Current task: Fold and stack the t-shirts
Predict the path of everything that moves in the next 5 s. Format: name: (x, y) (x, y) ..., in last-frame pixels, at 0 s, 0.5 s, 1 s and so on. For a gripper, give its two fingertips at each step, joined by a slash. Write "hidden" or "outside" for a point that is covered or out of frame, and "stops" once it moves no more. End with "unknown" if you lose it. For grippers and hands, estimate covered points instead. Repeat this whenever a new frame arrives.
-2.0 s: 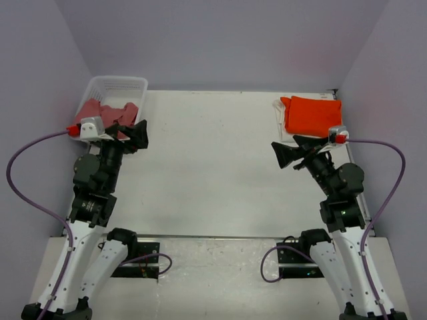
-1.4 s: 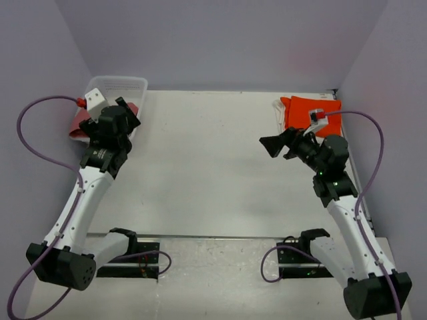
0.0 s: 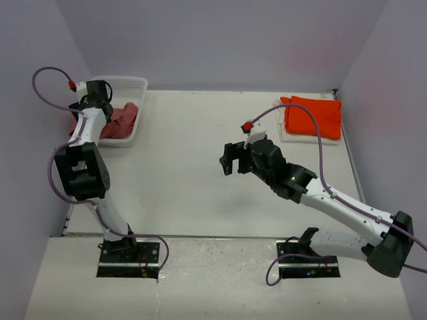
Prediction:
pinkish-red t-shirt: (105, 120) (106, 120) (127, 95) (162, 78) (175, 144) (180, 170) (179, 167) (179, 167) (189, 168) (201, 169) (240, 188)
robot's left gripper: (82, 129)/(95, 123) (92, 122)/(92, 122) (118, 68)/(118, 68) (120, 50)/(120, 50) (169, 131)/(169, 131) (167, 117)/(167, 117) (167, 117)/(167, 117) (168, 118)/(168, 118) (163, 117)/(163, 117) (138, 97)/(138, 97) (135, 99)/(135, 99)
robot's right gripper: (221, 159)/(243, 152) (219, 161)/(241, 154) (217, 161)/(240, 154) (234, 150)/(259, 151) (229, 148)/(254, 146) (221, 187)/(232, 184) (208, 209)/(218, 205) (206, 206)/(212, 203) (220, 177)/(220, 177) (261, 122)/(261, 122) (280, 134)/(280, 134)

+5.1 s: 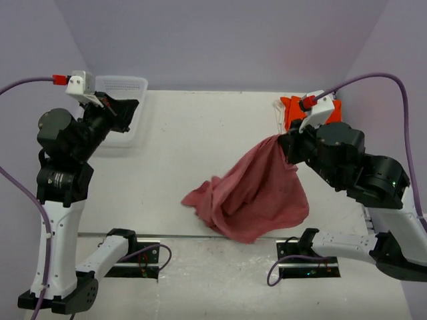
pinkish-red t-shirt: (254, 195) (258, 164) (217, 147) (238, 151) (239, 159) (235, 165) (235, 148) (277, 162) (252, 170) (211, 181) (211, 181)
robot's left gripper: (137, 100)/(137, 100) (146, 116)/(158, 118) (165, 147)/(175, 151) (157, 138)/(168, 142) (147, 141)/(159, 140) (159, 146)/(169, 148) (161, 148)/(171, 150) (120, 136)/(135, 133) (113, 145)/(130, 140) (129, 145)/(144, 143) (151, 170)/(160, 168)
robot's right gripper: (279, 135)/(279, 135) (245, 98)/(245, 98) (241, 92)/(241, 92) (251, 94)/(251, 94) (307, 55)/(307, 55) (226, 81)/(226, 81) (254, 69)/(254, 69) (313, 54)/(313, 54) (169, 107)/(181, 93) (226, 125)/(252, 113) (224, 163)/(242, 156)

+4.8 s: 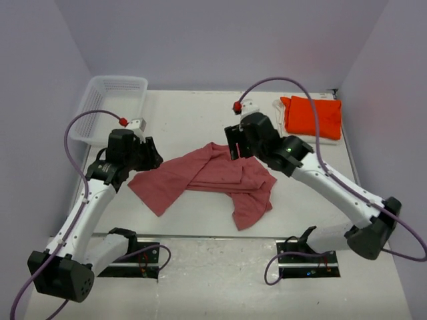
robot's left gripper: (152, 160)/(162, 159) (159, 179)/(167, 177) (159, 187)/(167, 184) (159, 187)/(167, 184) (159, 187)/(167, 184) (159, 187)/(167, 184) (159, 187)/(167, 184) (159, 187)/(167, 184) (158, 188)/(168, 184) (155, 189)/(168, 184) (168, 199)/(178, 198)
robot's right gripper: (230, 147)/(248, 140) (230, 164)/(246, 161) (231, 178)/(242, 176) (230, 178)/(239, 177) (232, 183)/(241, 182) (232, 182)/(239, 182) (232, 179)/(239, 179) (236, 178)/(238, 178) (233, 165)/(233, 165) (228, 142)/(228, 142) (233, 137)/(233, 137)

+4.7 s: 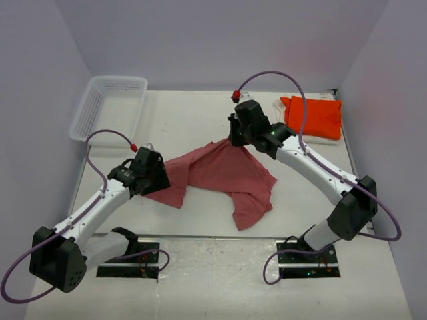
pinkish-red t-shirt: (218, 178) (218, 178) (218, 178) (218, 179) (218, 179) (218, 179) (218, 179) (218, 178) (219, 171) (213, 156) (189, 120)
robot's left gripper: (155, 189)/(168, 185) (174, 202)/(185, 202) (175, 201)/(186, 201) (148, 178)/(158, 174) (146, 188)/(155, 183) (138, 192)/(147, 186) (135, 194)/(143, 188) (138, 193)/(141, 190) (143, 188)/(143, 188) (122, 115)/(122, 115) (83, 56)/(83, 56)
robot's right gripper: (230, 137)/(230, 137) (232, 138)/(232, 138) (232, 140)/(232, 140) (232, 142)/(232, 142) (233, 145)/(233, 145) (234, 144)/(234, 144) (235, 143)/(235, 143) (236, 142)/(236, 142) (237, 142)/(237, 142) (246, 112)/(246, 112) (286, 79)/(286, 79)

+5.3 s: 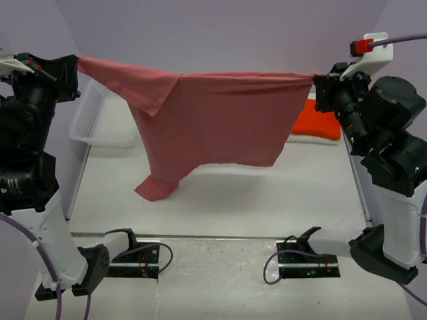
pinkish-red t-shirt: (195, 119) (213, 120) (263, 144) (275, 153) (250, 159) (228, 164) (231, 165) (233, 165) (226, 161) (218, 154) (220, 149)
robot's left gripper: (73, 54)/(73, 54) (49, 45)/(49, 45) (94, 62)/(94, 62) (173, 110)/(174, 111) (170, 130)/(171, 130) (204, 172)/(209, 173) (187, 189)/(194, 189) (179, 198)/(188, 198) (183, 188)/(183, 188) (151, 130)/(151, 130) (146, 121)/(146, 121)
robot's right gripper: (317, 74)/(317, 74) (328, 63)/(328, 63) (322, 70)/(322, 70) (276, 82)/(276, 82) (231, 83)/(231, 83) (275, 72)/(275, 72) (292, 79)/(292, 79) (291, 83)/(291, 83) (290, 92)/(290, 92) (289, 100)/(289, 100) (314, 103)/(314, 103)

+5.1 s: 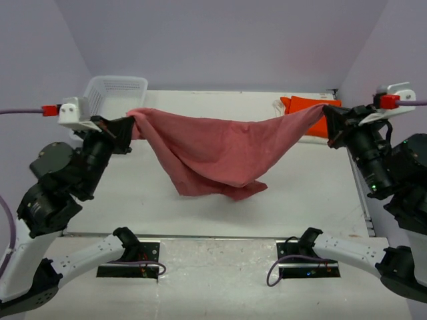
pinkish-red t-shirt: (221, 148) (221, 161) (221, 174) (220, 165) (214, 157) (192, 111) (189, 148) (195, 148) (178, 164) (210, 176) (218, 162)
robot's left gripper: (133, 116)/(133, 116) (76, 94)/(76, 94) (156, 101)/(156, 101) (176, 109)/(176, 109) (176, 92)/(176, 92) (143, 55)/(143, 55) (148, 68)/(148, 68) (134, 81)/(134, 81) (122, 96)/(122, 96) (181, 81)/(181, 81) (189, 92)/(189, 92)
robot's right gripper: (324, 103)/(324, 103) (344, 113)/(344, 113) (305, 125)/(305, 125) (280, 126)/(280, 126) (270, 130)/(270, 130) (273, 125)/(273, 125) (274, 121)/(274, 121) (275, 122)/(275, 122) stops

